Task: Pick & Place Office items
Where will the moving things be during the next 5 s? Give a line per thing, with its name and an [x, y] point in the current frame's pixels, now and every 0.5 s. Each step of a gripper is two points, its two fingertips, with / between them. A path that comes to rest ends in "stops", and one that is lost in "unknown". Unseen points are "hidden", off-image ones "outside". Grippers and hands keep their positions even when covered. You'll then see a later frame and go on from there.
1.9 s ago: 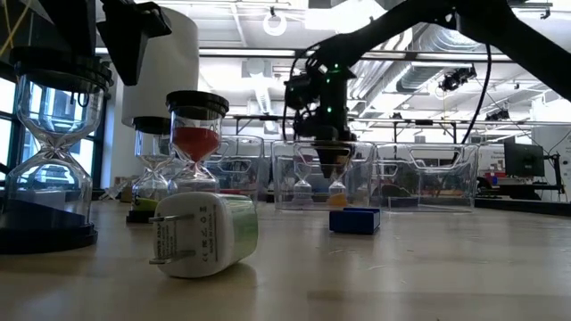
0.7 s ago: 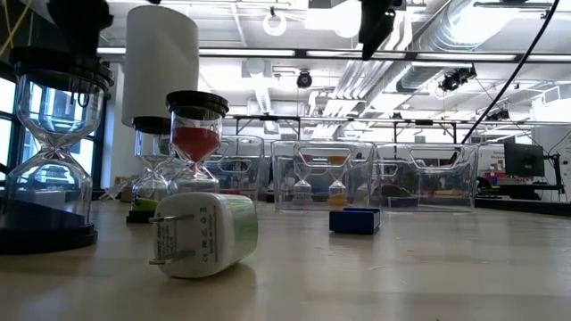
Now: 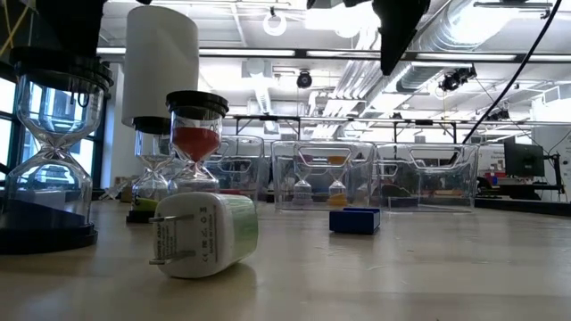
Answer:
robot's left gripper: [80, 68]/[87, 61] [61, 64]/[78, 66] [74, 71]/[80, 75] [44, 87]/[71, 87] [51, 94]/[81, 93] [41, 116]/[72, 127] [41, 127]/[78, 134] [24, 151]/[62, 160] [21, 159]/[62, 166] [14, 182]/[57, 188] [15, 191]/[56, 196]
robot's right gripper: [385, 72]/[386, 75] [386, 58]/[385, 66] [387, 48]/[383, 57] [390, 32]/[386, 48] [383, 27]/[379, 45] [386, 27]/[379, 43] [399, 11]/[384, 32] [406, 3]/[387, 25] [397, 12]/[381, 30] stops

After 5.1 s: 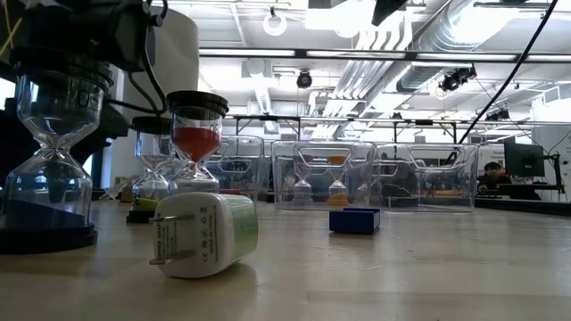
gray cube-shaped block: [51, 202] [51, 202] [52, 202] [67, 181] [116, 108] [178, 56] [229, 87] [230, 136] [227, 165] [227, 179] [228, 185]
robot's left gripper: [15, 192]/[55, 197] [18, 199]/[56, 206] [13, 212]/[38, 221] [42, 196]/[59, 199] [107, 114]/[122, 96] [199, 53]/[208, 30] [232, 98]/[243, 89] [224, 144]/[235, 141] [225, 167]/[235, 167] [226, 176]/[238, 177] [225, 175]/[238, 175]
robot's right gripper: [391, 7]/[376, 26] [392, 7]/[376, 26] [406, 57]/[382, 60] [404, 56]/[380, 59] [408, 51]/[384, 57] [431, 33]/[397, 46] [444, 20]/[410, 42] [448, 18]/[413, 33] [440, 64]/[411, 63] [441, 76]/[413, 72] [443, 77]/[414, 73]

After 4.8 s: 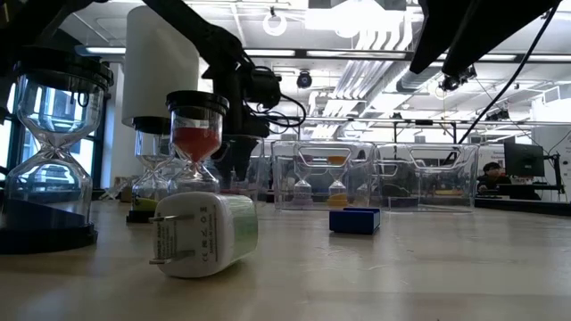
robot's left gripper: [227, 177]/[240, 177] [224, 153]/[237, 151] [190, 100]/[200, 92] [130, 52]/[118, 34] [98, 73]/[68, 51] [109, 72]/[78, 45] [120, 76]/[91, 51] [127, 71]/[96, 45] stops
robot's right gripper: [443, 77]/[414, 73] [438, 75]/[412, 70] [436, 79]/[433, 77] [496, 50]/[514, 55] outside outside outside outside outside outside outside

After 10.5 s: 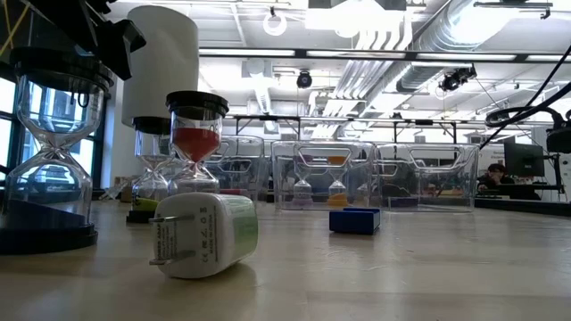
robot's left gripper: [128, 74]/[95, 47] [128, 74]/[95, 47] [128, 74]/[95, 47] [128, 75]/[94, 49] [115, 101]/[78, 83] [114, 100]/[68, 84] [103, 109]/[51, 94] [98, 117]/[45, 103] [98, 117]/[45, 101] [100, 115]/[50, 98] [129, 91]/[84, 66]
robot's right gripper: outside outside outside outside outside outside outside outside outside outside [454, 90]/[467, 100]

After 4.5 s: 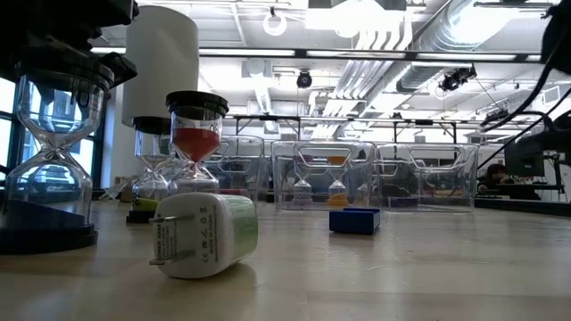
teal rectangular eraser: hidden hidden [405, 57] [401, 111] [401, 155] [415, 162] [417, 169] [413, 189] [411, 198] [410, 204] [410, 204]
robot's left gripper: [100, 115]/[50, 98] [129, 91]/[84, 66] [178, 68]/[146, 40] [184, 67]/[155, 40] [185, 66]/[156, 40] stops
robot's right gripper: outside [454, 90]/[467, 100] [395, 58]/[403, 65] [393, 110]/[401, 113] [397, 167]/[404, 167] [428, 174]/[432, 175] [417, 174]/[420, 175] [416, 191]/[419, 192] [414, 197]/[418, 198] [407, 191]/[412, 191] [390, 125]/[399, 125]

